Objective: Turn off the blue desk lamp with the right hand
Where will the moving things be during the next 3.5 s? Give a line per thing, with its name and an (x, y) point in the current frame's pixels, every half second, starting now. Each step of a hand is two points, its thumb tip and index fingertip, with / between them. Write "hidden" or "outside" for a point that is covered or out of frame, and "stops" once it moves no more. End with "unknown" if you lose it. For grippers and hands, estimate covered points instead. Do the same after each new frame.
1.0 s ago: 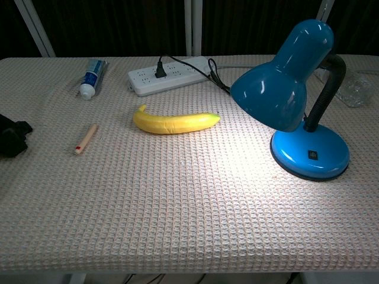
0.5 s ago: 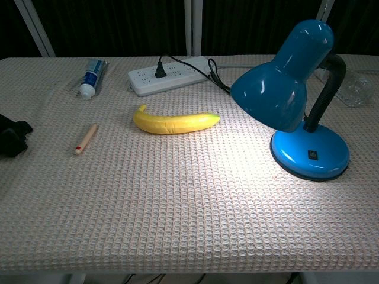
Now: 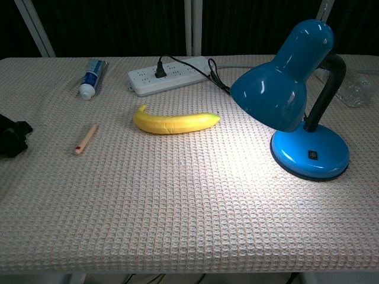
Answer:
right robot hand: outside outside outside outside (371, 170)/(323, 145) (359, 175)/(312, 151) (357, 177)/(310, 151) (356, 178)/(309, 151)

